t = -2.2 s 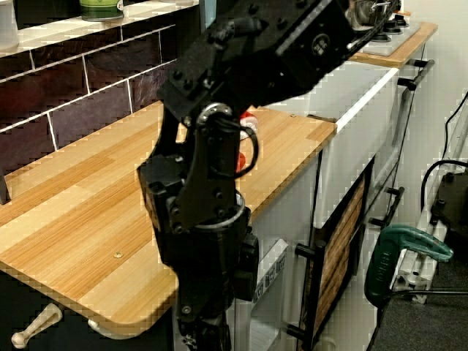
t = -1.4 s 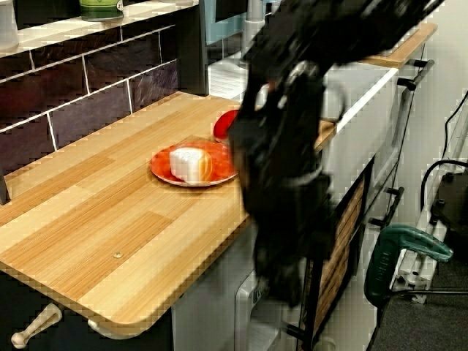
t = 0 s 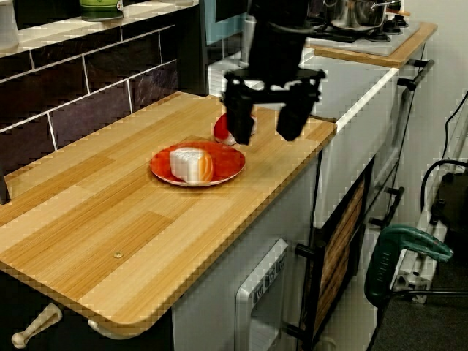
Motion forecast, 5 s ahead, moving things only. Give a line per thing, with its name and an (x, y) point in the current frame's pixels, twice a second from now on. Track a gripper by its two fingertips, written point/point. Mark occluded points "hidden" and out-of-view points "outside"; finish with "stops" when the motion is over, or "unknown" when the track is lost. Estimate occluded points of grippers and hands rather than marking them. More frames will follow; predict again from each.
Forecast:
orange and white salmon sushi: (192, 165) (192, 165) (192, 165) (190, 166) (190, 157) (190, 145) (205, 135) (244, 127) (282, 120) (307, 107) (314, 94)
black robot gripper: (242, 143)/(288, 140) (213, 153)/(259, 149) (185, 163)/(230, 158) (176, 172)/(215, 165) (176, 167)/(213, 153) (175, 158)/(213, 137) (190, 148)/(228, 126) (230, 139)/(267, 121) (271, 130)/(306, 116) (298, 115)/(331, 106) (306, 102)/(336, 95)

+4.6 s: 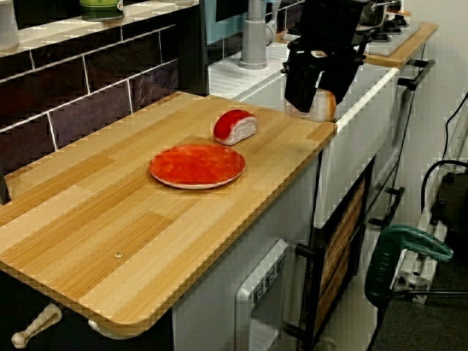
orange and white salmon sushi: (310, 104) (312, 96) (303, 109) (294, 121) (286, 124) (284, 124) (282, 124) stops
black robot gripper: (302, 112)/(334, 103) (305, 104)/(334, 97) (295, 118)/(325, 109) (286, 131)/(316, 119) (277, 142)/(312, 127) (268, 132)/(307, 121) (259, 122)/(303, 115) (250, 112)/(299, 109) (248, 105)/(296, 105) (247, 98)/(293, 103) (239, 96)/(283, 104)

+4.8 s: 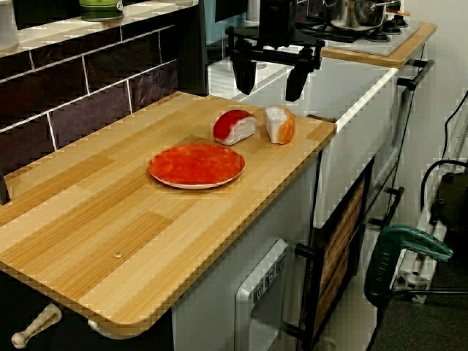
red and white tuna sushi: (235, 127) (235, 127) (234, 127) (234, 127) (234, 128) (233, 126) (226, 111) (219, 97) (213, 111) (207, 133) (201, 155)
black robot gripper: (246, 94)/(291, 101) (229, 101)/(272, 108) (211, 108)/(253, 114) (207, 114)/(248, 121) (213, 121)/(254, 128) (216, 124)/(257, 130) (209, 111)/(248, 113) (202, 98)/(239, 97) (192, 109)/(233, 106) (181, 125)/(228, 122) (170, 142)/(223, 137)

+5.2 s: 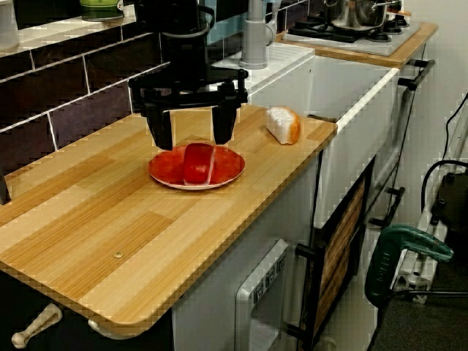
red and white tuna sushi: (199, 164) (199, 164) (199, 164) (199, 164) (199, 163) (199, 162) (201, 158) (203, 152) stops
red plate: (197, 167) (197, 167) (197, 167) (197, 167) (197, 166) (197, 166) (197, 162) (197, 157) stops
black robot gripper: (166, 149)/(222, 143) (169, 178)/(221, 174) (173, 207)/(220, 204) (176, 229)/(218, 227) (181, 222)/(209, 220) (185, 214)/(201, 213) (199, 203)/(211, 201) (215, 191)/(227, 188) (228, 191)/(247, 183) (238, 210)/(275, 191) (268, 203)/(306, 182)

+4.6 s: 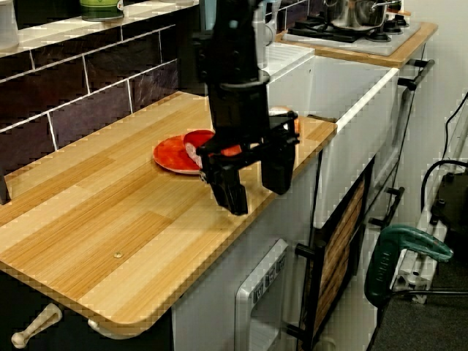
black robot gripper: (240, 214)/(280, 193) (275, 200)/(313, 179) (310, 186)/(346, 165) (345, 172)/(379, 151) (354, 159)/(387, 140) (344, 142)/(379, 128) (325, 124)/(363, 114) (312, 124)/(342, 117) (300, 124)/(320, 120) (288, 124)/(298, 122) (291, 127)/(299, 125)

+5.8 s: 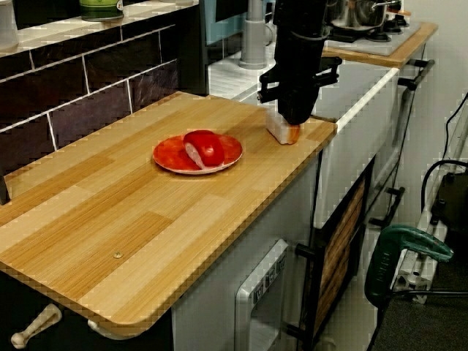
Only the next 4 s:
orange and white salmon sushi: (283, 124) (283, 124) (284, 125) (295, 125) (310, 122) (325, 120) stops
black robot gripper: (292, 124)/(301, 122) (279, 119)/(287, 118) (275, 120)/(283, 118) (272, 127)/(281, 124) (260, 133)/(268, 130) (247, 139)/(256, 136) (251, 141)/(267, 133) (258, 141)/(283, 127) (262, 141)/(292, 123)

